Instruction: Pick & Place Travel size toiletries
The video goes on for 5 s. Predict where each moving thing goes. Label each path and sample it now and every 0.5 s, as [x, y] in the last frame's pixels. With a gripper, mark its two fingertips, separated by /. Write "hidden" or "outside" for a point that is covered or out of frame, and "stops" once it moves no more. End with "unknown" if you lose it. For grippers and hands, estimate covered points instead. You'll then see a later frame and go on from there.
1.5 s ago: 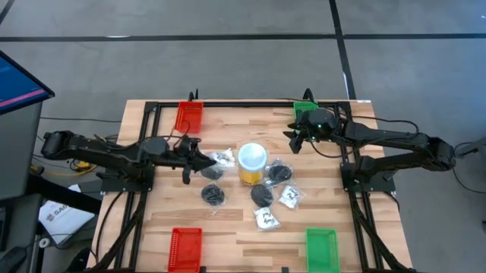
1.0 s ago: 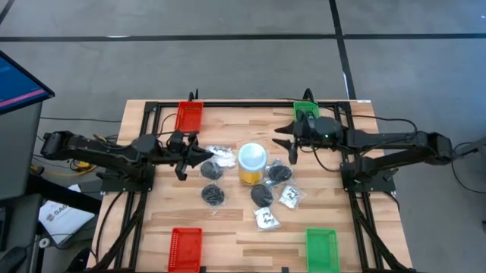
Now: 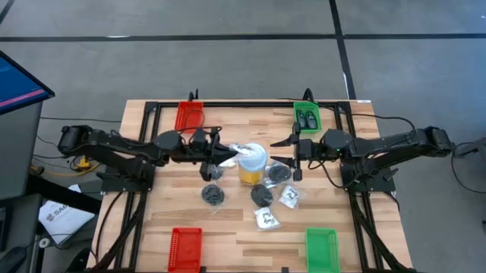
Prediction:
clear packet of cotton swabs: [241, 149] [246, 150] [250, 150] [254, 151] [256, 151] [268, 155] [289, 175] [303, 196] [317, 217] [328, 234] [326, 234]
robot's left gripper: [239, 152]/[239, 152] [249, 153]/[249, 153] [249, 154]/[249, 154] [249, 154]/[249, 154] [249, 151]/[249, 154] [250, 151]/[249, 161] stops
robot's right gripper: [269, 157]/[269, 147] [266, 162]/[265, 152] [262, 158]/[262, 147] [262, 154]/[262, 152] [262, 153]/[262, 153] [277, 156]/[277, 156] [300, 172]/[300, 172] [315, 197]/[315, 197] [326, 219]/[326, 219] [328, 229]/[328, 228] [326, 230]/[326, 228]

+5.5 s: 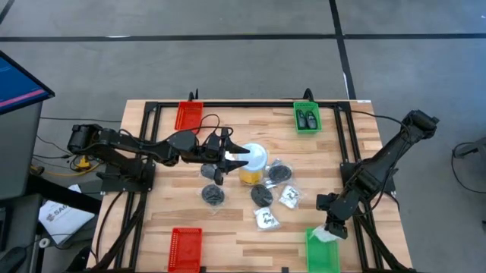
clear packet of cotton swabs: [323, 234] [320, 237] [319, 241] [319, 245] stops
robot's left gripper: [250, 152]/[250, 162] [250, 152]/[249, 162] [239, 154]/[239, 164] [230, 156]/[231, 164] [223, 159]/[225, 167] [218, 159]/[221, 166] [217, 160]/[220, 168] [217, 161]/[218, 166] [218, 163]/[218, 163] [220, 162]/[222, 169] [219, 160]/[221, 170]
robot's right gripper: [326, 231]/[326, 229] [324, 233]/[323, 229] [324, 238]/[323, 233] [318, 226]/[316, 221] [304, 208]/[303, 203] [293, 197]/[291, 191] [287, 193]/[287, 188] [286, 193]/[285, 188] [283, 194]/[282, 189] [280, 191]/[280, 185] [280, 190]/[280, 185]

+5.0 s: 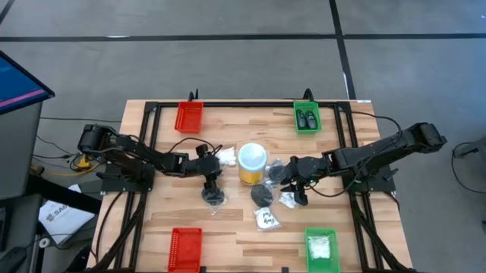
clear packet of white cotton pads: [226, 157] [226, 156] [225, 157] [223, 157] [222, 156] [221, 150] [223, 155] [228, 171] [238, 177] [244, 178] [245, 180]
robot's left gripper: [219, 160]/[221, 170] [218, 160]/[220, 169] [218, 162]/[218, 163] [220, 160]/[220, 160] [216, 148]/[216, 148] [213, 142]/[213, 142] [215, 146]/[215, 146] [220, 163]/[220, 163] [231, 172]/[231, 172] [240, 169]/[240, 169] [239, 172]/[239, 172]
robot's right gripper: [280, 190]/[280, 185] [280, 190]/[280, 185] [280, 190]/[280, 185] [280, 190]/[280, 185] [277, 190]/[277, 185] [270, 188]/[269, 182] [263, 179]/[262, 173] [260, 168]/[259, 161] [260, 168]/[259, 162] [262, 174]/[260, 168] [262, 174]/[260, 168]

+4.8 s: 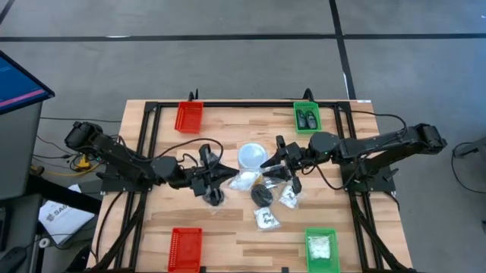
clear packet of white cotton pads: [245, 180] [245, 180] [246, 177] [248, 177] [249, 177] [270, 187] [294, 209] [317, 231] [321, 243] [322, 249] [323, 253]
robot's left gripper: [240, 172]/[240, 172] [241, 170]/[241, 170] [241, 167]/[241, 167] [241, 166]/[241, 166] [237, 153]/[238, 155] [234, 154]/[235, 157] stops
robot's right gripper: [262, 174]/[260, 168] [262, 174]/[260, 167] [261, 172]/[260, 168] [260, 169]/[260, 169] [262, 172]/[262, 172] [283, 184]/[283, 184] [311, 212]/[311, 212] [328, 230]/[328, 230] [328, 242]/[328, 242] [330, 245]/[330, 245] [329, 249]/[329, 249]

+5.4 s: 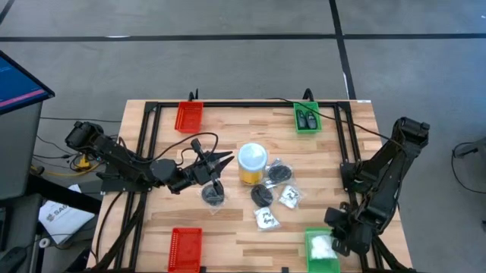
robot's right gripper: [331, 236]/[332, 234] [328, 236]/[329, 231] [316, 226]/[316, 221] [296, 199]/[297, 194] [287, 184]/[287, 179] [283, 183]/[284, 178] [283, 178]/[283, 177] [282, 178]/[282, 178] [285, 174]/[285, 174] [287, 173]/[287, 173] [290, 174]/[290, 174]

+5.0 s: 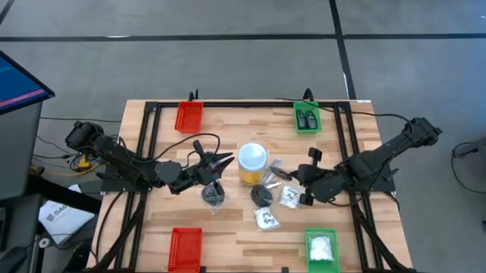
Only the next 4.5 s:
black disc in clear wrapper: [281, 174] [275, 170] [267, 167] [261, 165] [254, 162] [249, 157] [248, 156] [243, 148] [232, 130] [218, 109]
robot's left gripper: [233, 153]/[235, 156] [238, 158]/[239, 161] [246, 162]/[246, 166] [246, 158]/[245, 170] [246, 154]/[244, 167] [245, 150]/[243, 162] [245, 155]/[244, 156] [242, 148]/[242, 150] [228, 126]/[228, 127] [216, 108]/[217, 109]
robot's right gripper: [290, 174]/[290, 174] [287, 170]/[287, 170] [283, 166]/[283, 166] [273, 163]/[273, 163] [269, 159]/[269, 159] [261, 154]/[261, 154] [261, 154]/[261, 154] [264, 152]/[265, 147] [265, 157]/[267, 148] [269, 160]/[271, 152]

